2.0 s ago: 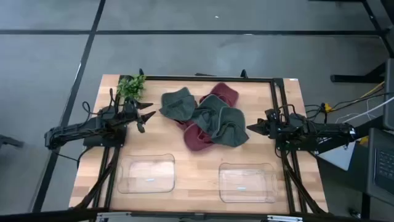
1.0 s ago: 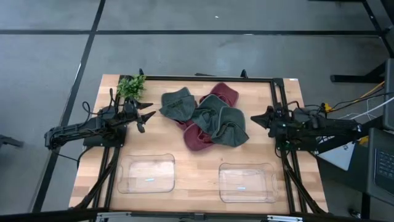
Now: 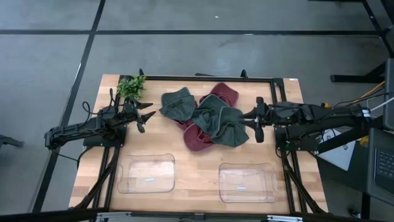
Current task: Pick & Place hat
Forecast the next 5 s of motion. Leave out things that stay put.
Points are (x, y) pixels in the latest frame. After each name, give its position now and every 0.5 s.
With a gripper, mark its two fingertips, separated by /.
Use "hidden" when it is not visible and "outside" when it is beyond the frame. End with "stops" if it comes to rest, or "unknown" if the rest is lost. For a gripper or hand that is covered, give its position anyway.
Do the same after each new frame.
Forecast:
dark green cap: (230, 128) (230, 128) (230, 128) (230, 128) (230, 128) (230, 128) (230, 127) (230, 126) (230, 129) (231, 132) (233, 140)
robot's right gripper: (238, 123)/(239, 118) (237, 138)/(237, 132) (234, 143)/(233, 137) (232, 147)/(232, 140) (229, 147)/(230, 137) (228, 146)/(229, 137) (228, 143)/(228, 140) (228, 143)/(228, 142) (228, 147)/(228, 147) (229, 141)/(229, 141) (231, 145)/(231, 145)

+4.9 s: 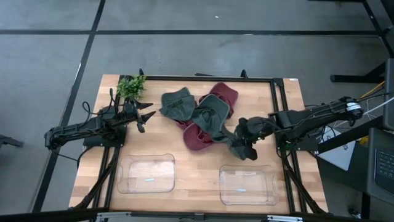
dark green cap: (235, 141) (229, 138) (226, 130) (223, 132) (223, 138) stops
robot's right gripper: (232, 146)/(232, 146) (232, 138)/(232, 138) (232, 123)/(232, 123) (230, 131)/(230, 131) (236, 140)/(236, 140) (239, 141)/(239, 140) (239, 141)/(240, 139) (237, 136)/(240, 132) (238, 140)/(242, 136) (233, 141)/(237, 138) (232, 139)/(234, 138)

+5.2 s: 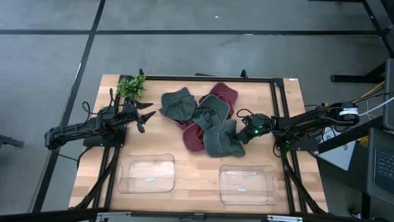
dark green cap: (223, 140) (220, 143) (214, 143) (211, 135) (218, 124) (233, 120) (248, 126) (259, 136) (273, 152) (276, 161) (275, 167)
robot's right gripper: (233, 139)/(234, 138) (230, 139)/(230, 138) (223, 136)/(223, 136) (216, 129)/(216, 129) (220, 115)/(220, 114) (239, 115)/(239, 114) (257, 122)/(256, 122) (271, 129)/(270, 128) (289, 149)/(287, 149) (292, 160)/(291, 159) (290, 168)/(288, 167)

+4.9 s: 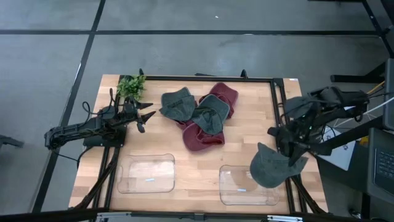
dark green cap: (276, 166) (270, 173) (262, 179) (252, 178) (251, 183) stops
robot's right gripper: (290, 166)/(288, 165) (291, 176)/(289, 175) (282, 182)/(280, 181) (268, 183)/(266, 182) (258, 187)/(256, 186) (254, 195)/(252, 194) (258, 194)/(257, 193) (255, 190)/(253, 189) (252, 184)/(249, 181) (252, 179)/(246, 172) (253, 170)/(246, 159)

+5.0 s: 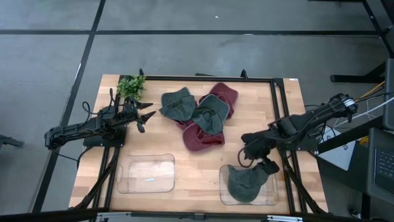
robot's right gripper: (253, 170)/(246, 159) (240, 157)/(236, 146) (218, 135)/(219, 126) (204, 126)/(208, 118) (203, 124)/(208, 116) (203, 131)/(209, 123) (199, 129)/(205, 121) (199, 132)/(205, 123) (199, 126)/(204, 117) (201, 121)/(203, 119) (200, 125)/(200, 125)

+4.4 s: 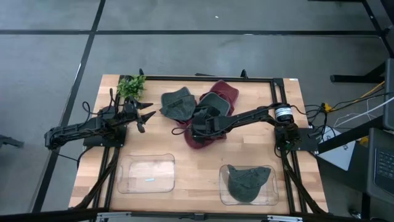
dark green cap: (211, 112) (208, 113) (205, 114) (201, 116) (198, 120) (195, 124) (197, 122) (201, 119) (202, 118) stops
dark green cap: (178, 104) (176, 104) (174, 104) (172, 104) stops
robot's right gripper: (201, 122)/(203, 119) (200, 124)/(201, 123) (196, 122)/(196, 122) (187, 109)/(187, 109) (183, 108)/(183, 108) (195, 121)/(195, 121) (201, 114)/(201, 114) (214, 109)/(214, 109) (215, 110)/(215, 109) (218, 111)/(218, 111) (214, 108)/(215, 106)

